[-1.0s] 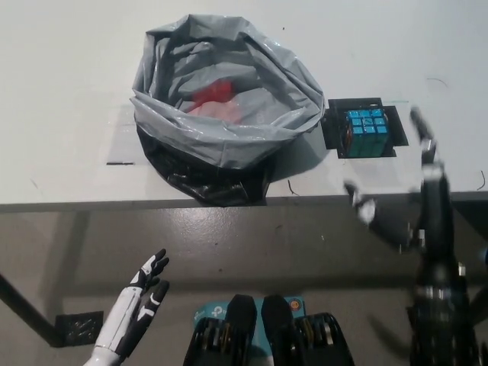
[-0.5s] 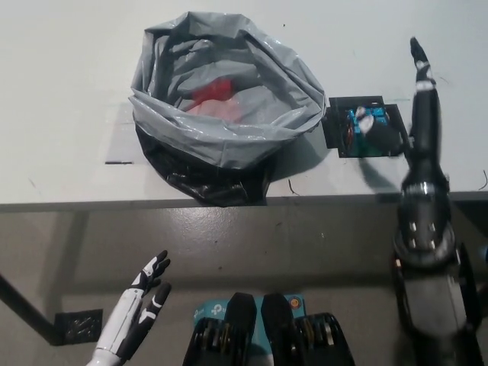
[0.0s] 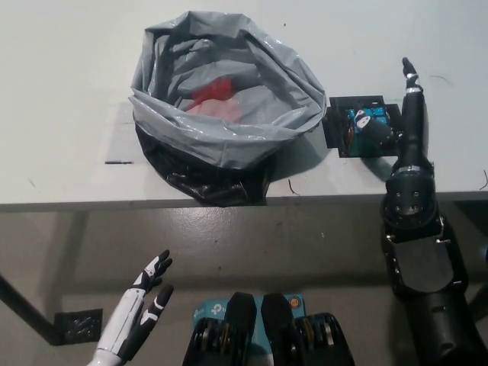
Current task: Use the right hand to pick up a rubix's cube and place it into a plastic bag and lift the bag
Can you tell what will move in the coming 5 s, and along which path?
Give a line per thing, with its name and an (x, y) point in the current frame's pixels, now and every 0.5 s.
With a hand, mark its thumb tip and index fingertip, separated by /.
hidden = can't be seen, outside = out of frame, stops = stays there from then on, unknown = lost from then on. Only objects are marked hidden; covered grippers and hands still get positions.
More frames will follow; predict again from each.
Rubik's cube: (367, 133) (367, 133) (367, 133) (368, 130) (389, 117) (405, 103) (396, 35) (283, 6) (235, 42) (214, 92) (214, 92)
left robot hand: (171, 286)/(168, 251) (171, 287)/(169, 250) (172, 287)/(170, 250) (172, 288)/(170, 251) (172, 288)/(171, 251) (172, 289)/(171, 250) (172, 293)/(171, 256) (172, 308)/(172, 271) stops
right robot hand: (358, 112)/(405, 58) (345, 129)/(395, 71) (342, 132)/(388, 80) (345, 136)/(386, 91) (371, 111)/(396, 95) (396, 94)/(421, 80) (387, 30)/(420, 14) (255, 14)/(301, 0) (216, 45)/(247, 1) (201, 70)/(237, 5) (234, 28)/(294, 0)

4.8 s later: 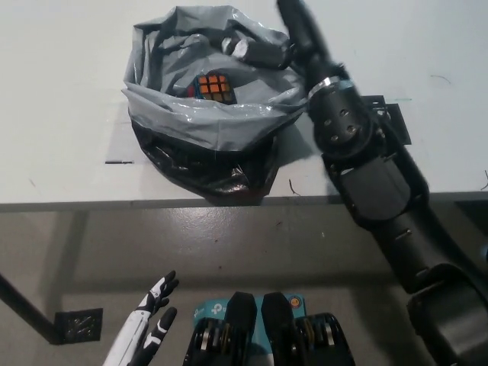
Rubik's cube: (214, 92) (214, 92) (214, 92) (216, 97) (223, 97) (248, 93) (278, 87) hidden hidden hidden hidden
gray and black plastic bag: (218, 104) (218, 104) (218, 104) (227, 108) (235, 103) (250, 92) (265, 68) (258, 28) hidden hidden hidden
left robot hand: (174, 308)/(175, 271) (174, 308)/(175, 271) (175, 308)/(175, 271) (175, 307)/(175, 269) (176, 303)/(176, 265) (177, 299)/(177, 261) (178, 296)/(178, 258) (179, 293)/(179, 255) (181, 290)/(180, 251) (183, 289)/(183, 250) (184, 288)/(184, 249)
right robot hand: (211, 41)/(269, 0) (269, 8)/(330, 0) (281, 62)/(319, 5) (294, 104)/(313, 67) (308, 81)/(327, 56) (319, 40)/(335, 30) (322, 0)/(335, 0) outside outside outside outside

